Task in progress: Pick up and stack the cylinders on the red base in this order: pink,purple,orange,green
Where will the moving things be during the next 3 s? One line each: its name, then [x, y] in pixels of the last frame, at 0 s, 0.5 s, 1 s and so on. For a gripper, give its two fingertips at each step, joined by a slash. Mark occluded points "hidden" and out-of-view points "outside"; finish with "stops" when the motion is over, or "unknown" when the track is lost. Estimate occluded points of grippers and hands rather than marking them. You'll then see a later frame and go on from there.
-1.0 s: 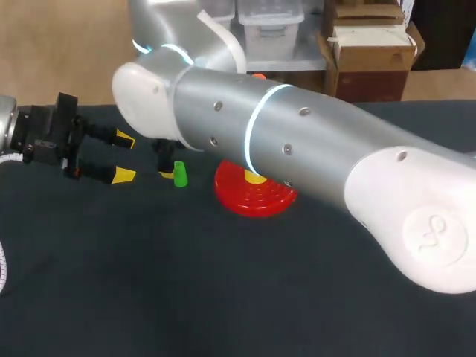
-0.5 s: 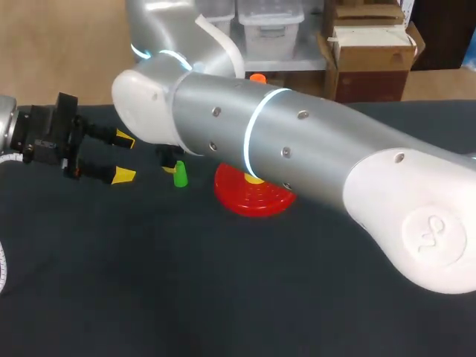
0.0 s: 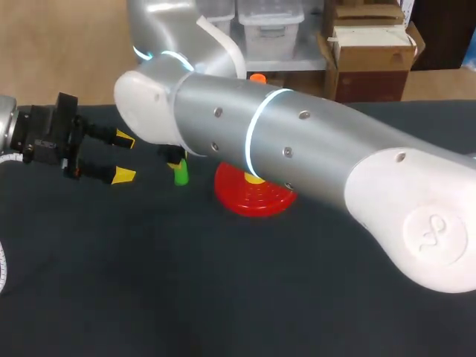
green cylinder: [181, 172] [203, 135] [226, 97] [248, 60] [251, 64] [253, 68] [255, 71]
robot's right gripper: [177, 166]/[181, 158] [185, 105]/[187, 97] [221, 46]/[224, 38] [246, 50]/[249, 43] [256, 57]/[260, 50] [256, 56]/[260, 49] [251, 66]/[255, 60]

